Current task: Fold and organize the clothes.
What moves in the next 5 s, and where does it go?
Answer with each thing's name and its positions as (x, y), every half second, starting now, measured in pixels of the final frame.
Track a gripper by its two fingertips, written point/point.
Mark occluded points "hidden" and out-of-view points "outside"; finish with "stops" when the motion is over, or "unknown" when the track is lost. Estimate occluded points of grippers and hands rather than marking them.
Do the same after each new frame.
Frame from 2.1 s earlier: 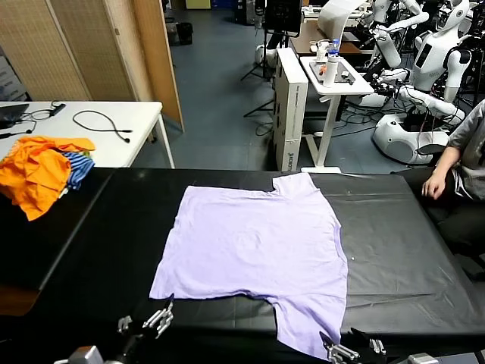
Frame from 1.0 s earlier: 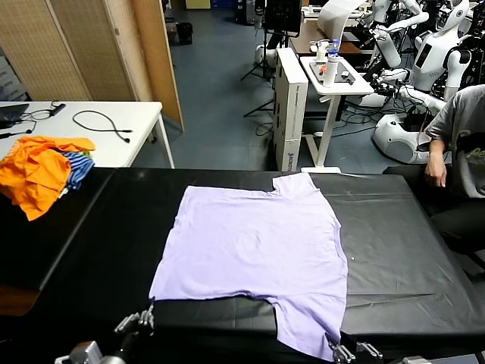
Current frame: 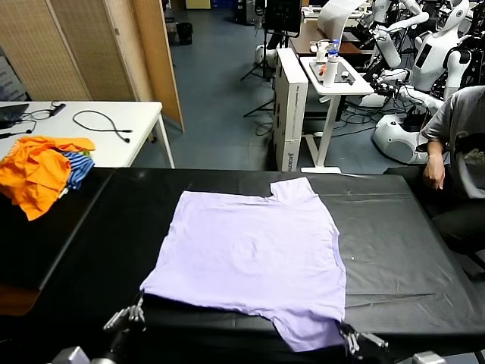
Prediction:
lavender t-shirt: (254, 256) (252, 237) (253, 233) (253, 232) (253, 232) (253, 233) (252, 235) (248, 245) (244, 255) (242, 259) (242, 259)
robot's left gripper: (144, 285)/(147, 284) (151, 255)/(154, 254) (160, 241)/(162, 240) (159, 241)/(161, 241) (145, 250)/(172, 247) (144, 264)/(174, 262) (157, 262)/(165, 261) (150, 270)/(153, 270) (138, 291)/(141, 291) (116, 297)/(149, 294) (136, 257)/(166, 252)
robot's right gripper: (335, 295)/(332, 295) (343, 252)/(340, 252) (336, 237)/(333, 237) (325, 239)/(322, 240) (343, 251)/(315, 258) (345, 268)/(320, 275) (333, 272)/(328, 274) (336, 287)/(333, 288) (334, 299)/(331, 300) (350, 294)/(318, 304) (352, 234)/(324, 240)

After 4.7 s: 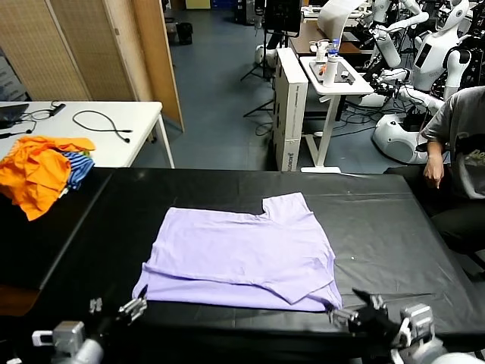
lavender t-shirt: (242, 259) (242, 259) (242, 259) (242, 259) (242, 259) (242, 259) (242, 259) (242, 261) (241, 263) (241, 266) (241, 272)
robot's left gripper: (118, 284)/(152, 282) (151, 235)/(177, 231) (156, 212)/(179, 210) (158, 206)/(181, 204) (161, 207)/(184, 205) (169, 209)/(181, 209) (175, 210)/(178, 210) (173, 204)/(176, 204) (167, 206)/(170, 206) (160, 222)/(163, 223) (154, 245)/(156, 246)
robot's right gripper: (351, 271)/(319, 280) (352, 219)/(326, 224) (339, 206)/(315, 209) (326, 196)/(302, 200) (323, 199)/(300, 204) (317, 205)/(300, 208) (307, 208)/(305, 208) (309, 202)/(307, 202) (316, 205)/(314, 206) (326, 231)/(324, 232) (324, 259)/(322, 261)

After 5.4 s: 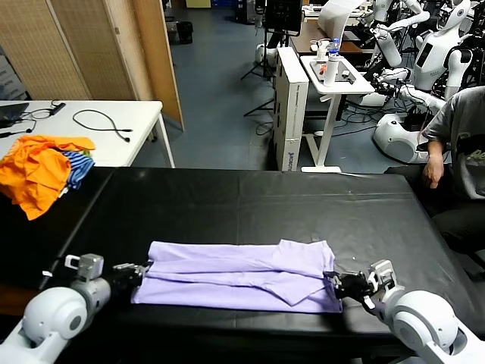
robot's left gripper: (154, 261)/(157, 261) (154, 262)/(159, 263) (136, 246)/(163, 251) (143, 241)/(169, 242) (146, 248)/(171, 247) (158, 250)/(166, 250) (158, 250)/(161, 250) (135, 248)/(161, 247) (131, 266)/(159, 262) (136, 269)/(163, 265) (145, 269)/(159, 267)
robot's right gripper: (324, 270)/(322, 271) (325, 268)/(315, 273) (344, 244)/(316, 252) (344, 242)/(317, 243) (339, 243)/(316, 243) (325, 244)/(323, 244) (328, 242)/(322, 242) (347, 237)/(320, 237) (342, 238)/(316, 239) stops

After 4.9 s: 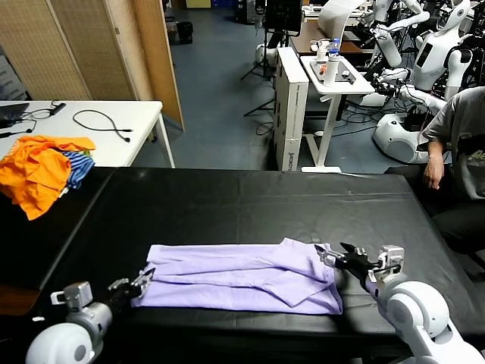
lavender t-shirt: (239, 277) (234, 276) (209, 274) (184, 272) (201, 272) (218, 273) (223, 274) stops
robot's left gripper: (140, 269)/(161, 265) (151, 269)/(154, 269) (123, 255)/(127, 255) (95, 247)/(99, 247) (169, 248)/(172, 248) (225, 257)/(228, 256) (242, 257)/(245, 257) (250, 259)/(253, 259) (250, 263)/(276, 263) (202, 239)/(231, 240) (188, 248)/(218, 249)
robot's right gripper: (341, 240)/(314, 242) (340, 240)/(313, 242) (340, 238)/(313, 239) (341, 239)/(313, 241) (352, 247)/(323, 251) (355, 259)/(326, 263) (351, 261)/(322, 264) (349, 262)/(320, 266) (337, 262)/(308, 268) (289, 257)/(263, 274) (257, 261)/(234, 287)

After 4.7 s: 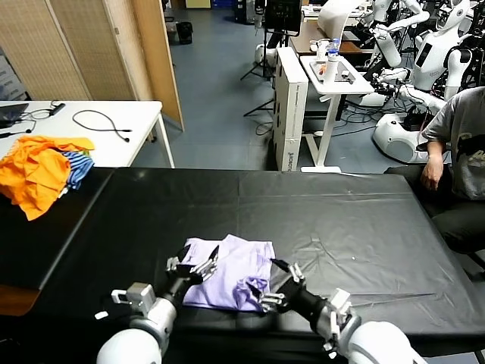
robot's left gripper: (194, 242)/(224, 243) (187, 251)/(217, 251) (187, 252)/(217, 253) (185, 252)/(215, 253) (181, 252)/(211, 253) (167, 249)/(197, 249) (166, 252)/(196, 252) (163, 252)/(193, 251) (164, 252)/(191, 249) (171, 259)/(195, 252) (177, 262)/(197, 253)
robot's right gripper: (272, 257)/(246, 279) (254, 264)/(231, 290) (284, 277)/(257, 298) (280, 277)/(251, 295) (286, 271)/(257, 287) (288, 237)/(261, 243) (277, 239)/(256, 242) (272, 244)/(270, 245) (298, 232)/(272, 238) (302, 229)/(274, 236) (304, 230)/(275, 237)

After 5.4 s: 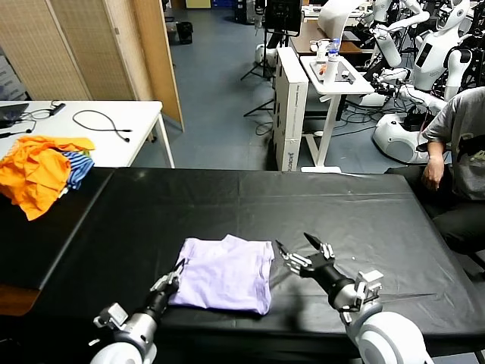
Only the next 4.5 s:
lavender t-shirt: (223, 275) (170, 265) (108, 254) (122, 255) (173, 264) (184, 270) (186, 270) (202, 267) (223, 262) (223, 262)
robot's left gripper: (185, 258)/(189, 256) (158, 253)/(161, 253) (89, 232)/(94, 232) (100, 229)/(104, 229) (215, 252)/(218, 252) (212, 244)/(243, 247) (194, 245)/(225, 247) (181, 245)/(212, 246) (174, 245)/(205, 245) (160, 249)/(191, 247)
robot's right gripper: (304, 230)/(275, 237) (310, 238)/(281, 245) (307, 243)/(279, 250) (310, 246)/(282, 253) (311, 248)/(283, 254) (287, 261)/(261, 266) (249, 269)/(224, 273) (240, 268)/(238, 269) (268, 252)/(263, 253) (303, 238)/(275, 248)

